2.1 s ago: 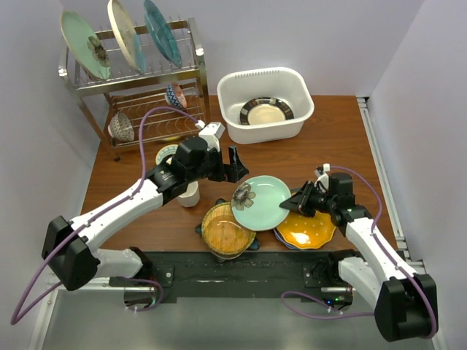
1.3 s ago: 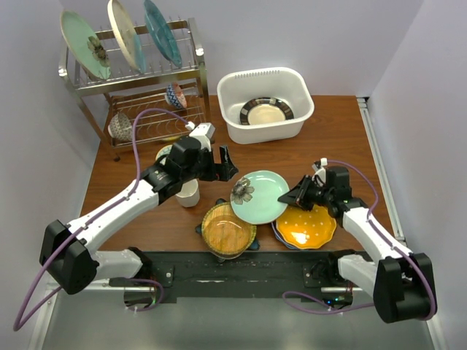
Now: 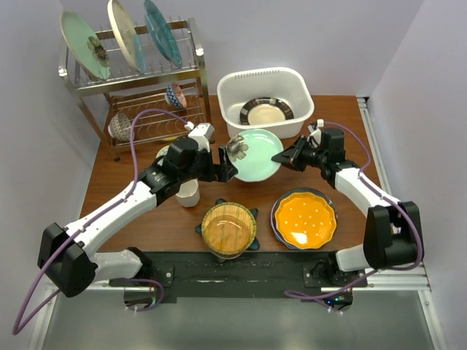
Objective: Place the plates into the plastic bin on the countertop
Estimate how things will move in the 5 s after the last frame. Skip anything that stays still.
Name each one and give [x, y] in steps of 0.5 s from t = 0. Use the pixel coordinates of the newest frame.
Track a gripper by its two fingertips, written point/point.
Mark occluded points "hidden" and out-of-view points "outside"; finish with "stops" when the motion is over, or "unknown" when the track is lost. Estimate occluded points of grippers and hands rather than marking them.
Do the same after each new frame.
mint green flower plate: [254, 155] [252, 136] [250, 116] [250, 97] [251, 90] [255, 96] [257, 101] [259, 106] [259, 108] [260, 110] [265, 114]
robot's right gripper: [273, 158]/[273, 159] [269, 139]/[270, 140] [268, 120]/[269, 121] [268, 97]/[269, 98] [269, 96]/[270, 97] [272, 99]/[273, 101] [274, 105]/[275, 106] [275, 110]/[276, 111] [274, 108]/[276, 111] [272, 108]/[278, 115] [274, 115]/[285, 123]

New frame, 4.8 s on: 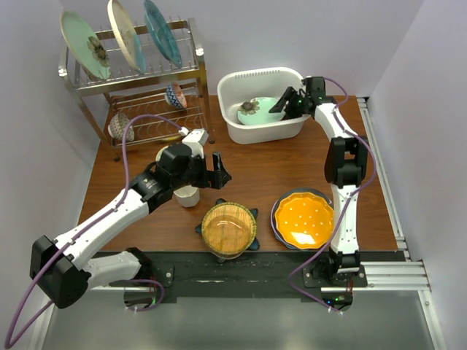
mint green flower plate: [262, 113] [269, 115] [268, 111] [268, 111] [272, 114] stops
robot's left gripper: [207, 173]/[230, 177] [207, 173]/[229, 176] [207, 173]/[230, 177] [208, 173]/[230, 177] [208, 173]/[230, 177] [209, 175]/[231, 179] [216, 180]/[236, 184] [234, 189]/[252, 192] [253, 199]/[270, 204] [265, 206]/[275, 209] [268, 212]/[278, 215]
robot's right gripper: [271, 111]/[281, 120] [278, 118]/[291, 126] [274, 102]/[289, 109] [275, 108]/[292, 114] [279, 111]/[297, 116] [283, 87]/[302, 94] [288, 112]/[307, 119] [298, 151]/[318, 157] [299, 171]/[318, 177] [298, 179]/[317, 186] [298, 180]/[317, 187]

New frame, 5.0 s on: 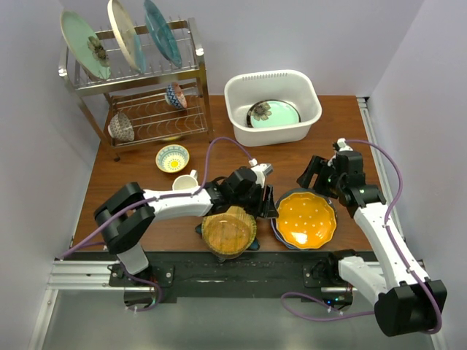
orange polka-dot plate: [306, 220] [306, 220] [306, 220] [306, 220] [304, 220] [289, 217] [278, 217] [276, 217] [271, 214] [267, 213] [266, 214]
amber woven-pattern plate: [229, 230] [229, 230] [229, 230] [229, 230] [229, 230] [229, 230] [224, 229] [222, 228] [218, 226] stops
robot's left gripper: [268, 212]/[278, 215] [271, 216]/[280, 219] [273, 215]/[281, 218] [276, 217]/[279, 218] [274, 214]/[277, 215] [261, 204]/[263, 204] [251, 201]/[252, 201] [251, 201]/[252, 201] [243, 198]/[244, 198] [243, 198]/[244, 198] [240, 196]/[250, 198]
robot's right gripper: [298, 180]/[317, 187] [297, 184]/[316, 190] [297, 184]/[316, 190] [297, 184]/[315, 191] [297, 185]/[315, 191] [296, 190]/[314, 197] [294, 202]/[312, 208] [286, 210]/[300, 216] [286, 212]/[288, 214] stops

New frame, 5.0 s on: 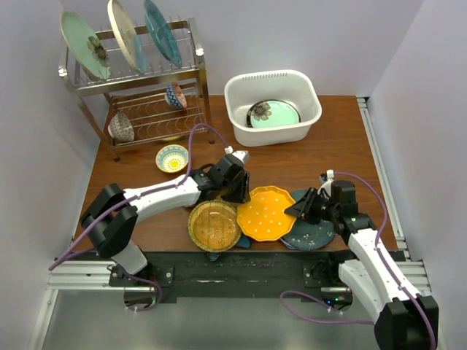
orange polka-dot plate: [266, 214] [269, 212] [269, 210] [269, 204] [268, 193] [266, 177] [264, 152] [261, 125] [260, 106] [260, 95] [261, 99]
robot's left gripper: [241, 197]/[249, 199] [232, 183]/[254, 187] [224, 181]/[247, 185] [222, 180]/[246, 184] [218, 178]/[242, 181] [212, 178]/[237, 180] [209, 177]/[235, 179] [210, 178]/[235, 180] [215, 181]/[240, 184] stops
robot's right gripper: [286, 211]/[289, 213] [287, 210]/[290, 212] [288, 208]/[291, 210] [288, 202]/[291, 204] [287, 192]/[290, 193] [286, 176]/[288, 177] [283, 156]/[286, 157] [282, 125]/[284, 127] [278, 106]/[281, 108] [278, 93]/[280, 95] [278, 101]/[280, 104]

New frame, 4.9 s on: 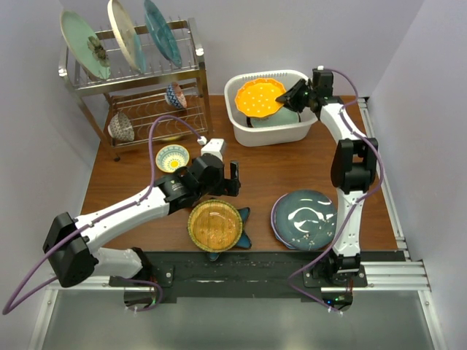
orange polka-dot plate: [260, 98] [262, 104] [263, 108] [262, 112] stops
robot's left gripper: [214, 181]/[239, 184] [213, 180]/[238, 183] [212, 180]/[237, 183] [211, 180]/[236, 183] [209, 181]/[235, 184] [209, 180]/[234, 183] [211, 182]/[236, 185] [215, 184]/[239, 188] [222, 187]/[245, 191] [239, 195]/[260, 201] [263, 205]/[282, 213]
robot's right gripper: [278, 100]/[280, 102] [279, 109]/[281, 112] [281, 109]/[284, 112] [281, 109]/[285, 113] [281, 108]/[287, 114] [282, 97]/[289, 105] [285, 73]/[296, 84] [289, 99]/[304, 108] [295, 144]/[313, 152] [303, 168]/[322, 176] [311, 186]/[332, 194]

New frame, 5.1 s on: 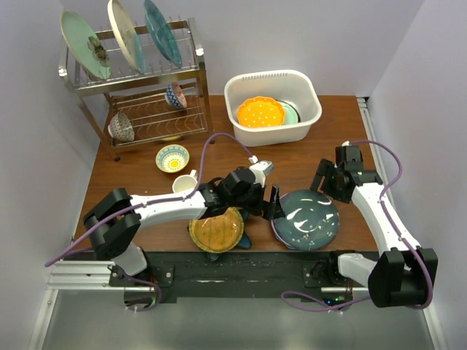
dark teal plate: [307, 219] [307, 219] [307, 219] [306, 219] [305, 219] [293, 216] [284, 213] [275, 210] [275, 208] [277, 206] [280, 207]
lavender plate: [301, 220] [301, 220] [301, 220] [300, 220] [299, 220] [288, 217] [279, 214] [271, 210] stops
robot's left gripper: [266, 207]/[284, 215] [275, 214]/[292, 222] [278, 215]/[297, 225] [283, 215]/[302, 226] [280, 211]/[301, 220] [268, 203]/[289, 210] [264, 202]/[285, 208] [248, 202]/[270, 208] [236, 197]/[259, 202] [248, 201]/[263, 205] [249, 205]/[264, 209]
robot's right gripper: [313, 188]/[334, 197] [321, 189]/[342, 197] [319, 190]/[340, 199] [314, 193]/[335, 201] [309, 193]/[329, 200] [297, 195]/[315, 201] [304, 200]/[306, 200] [299, 197]/[300, 197] [300, 195]/[300, 195] [303, 193]/[303, 193] [301, 192]/[306, 194]

